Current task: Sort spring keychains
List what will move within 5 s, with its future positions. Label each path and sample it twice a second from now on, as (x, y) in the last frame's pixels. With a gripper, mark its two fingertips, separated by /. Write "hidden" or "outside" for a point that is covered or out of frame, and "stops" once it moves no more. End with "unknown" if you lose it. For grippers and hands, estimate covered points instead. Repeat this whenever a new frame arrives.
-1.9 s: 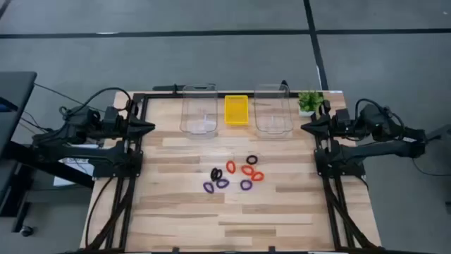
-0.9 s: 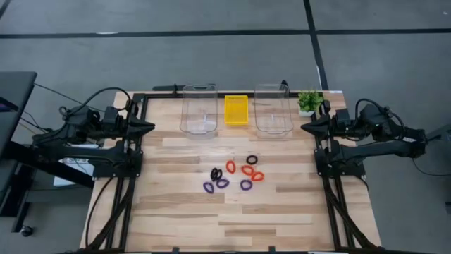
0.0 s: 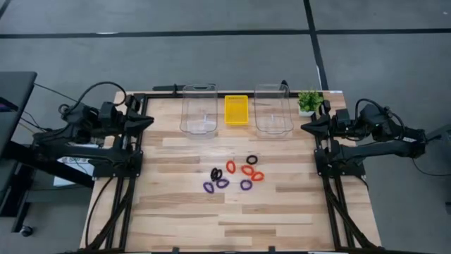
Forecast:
robot's left gripper: (156, 120)/(156, 121) (182, 147)/(182, 148) (187, 154)/(187, 155) (189, 161)/(189, 162) (193, 170)/(192, 170) stops
robot's right gripper: (300, 127)/(300, 127) (302, 115)/(302, 115) (264, 134)/(264, 134) (241, 162)/(241, 162) (233, 176)/(233, 176) (255, 177)/(255, 177) (256, 179)/(256, 179) (256, 182)/(257, 176) (257, 183)/(258, 177) stops

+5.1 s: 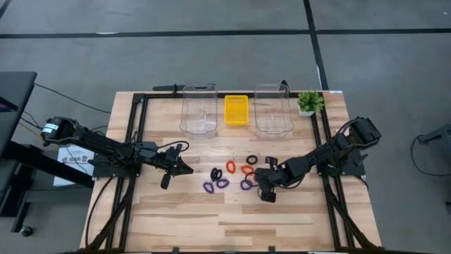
red spring keychain: (258, 176) hidden hidden hidden hidden hidden hidden (266, 100) (267, 103) (269, 106) (269, 107)
robot's left gripper: (194, 172)/(193, 173) (194, 172)/(193, 173) (194, 171)/(194, 172) (194, 171)/(194, 172) (194, 171)/(194, 172) (194, 170)/(194, 171) (196, 160)/(196, 161) stops
robot's right gripper: (259, 182)/(260, 180) (258, 181)/(258, 179) (248, 170)/(248, 168) (241, 140)/(241, 138) (252, 105)/(252, 103) (270, 98)/(271, 97) (266, 104)/(267, 102) (265, 104)/(266, 103) (265, 106)/(266, 104) (269, 110)/(270, 109) (267, 112)/(269, 110)

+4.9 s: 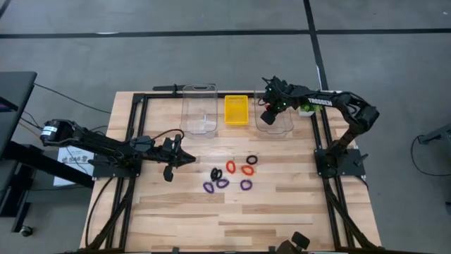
robot's right gripper: (268, 111)/(269, 110) (266, 113)/(268, 110) (260, 98)/(263, 95) (247, 138)/(247, 134) (253, 168)/(252, 163) (252, 174)/(251, 170) (252, 175)/(252, 171) (252, 175)/(251, 171) (251, 174)/(251, 174) (250, 175)/(250, 174) (244, 178)/(244, 177)

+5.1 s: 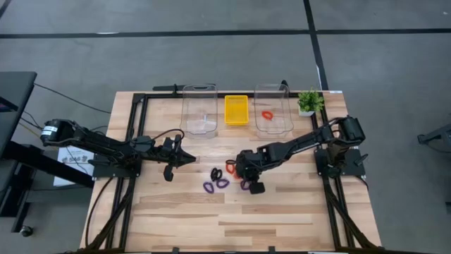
red spring keychain: (239, 174) (241, 173) (243, 172) (254, 141) (265, 110) hidden (268, 114) stops
robot's right gripper: (243, 179)/(243, 178) (243, 179)/(243, 178) (247, 175)/(246, 173) (252, 145)/(252, 143) (267, 112)/(267, 110) (272, 101)/(273, 99) (270, 111)/(271, 110) stops

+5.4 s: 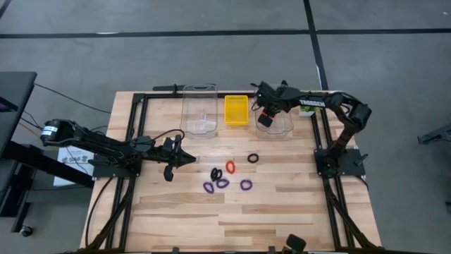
robot's left gripper: (196, 160)/(196, 161) (196, 160)/(196, 161) (196, 160)/(196, 161) (196, 160)/(196, 161) (196, 160)/(196, 161) (196, 160)/(196, 161) (196, 166)/(196, 167) (209, 160)/(209, 161) (223, 156)/(224, 157) (233, 164)/(233, 165) (232, 161)/(232, 162)
robot's right gripper: (268, 110)/(269, 108) (264, 98)/(266, 96) (249, 129)/(248, 126) (247, 143)/(246, 139) (248, 163)/(247, 160) (249, 170)/(249, 168) (245, 170)/(244, 167) (256, 170)/(256, 167) (263, 170)/(263, 167) stops

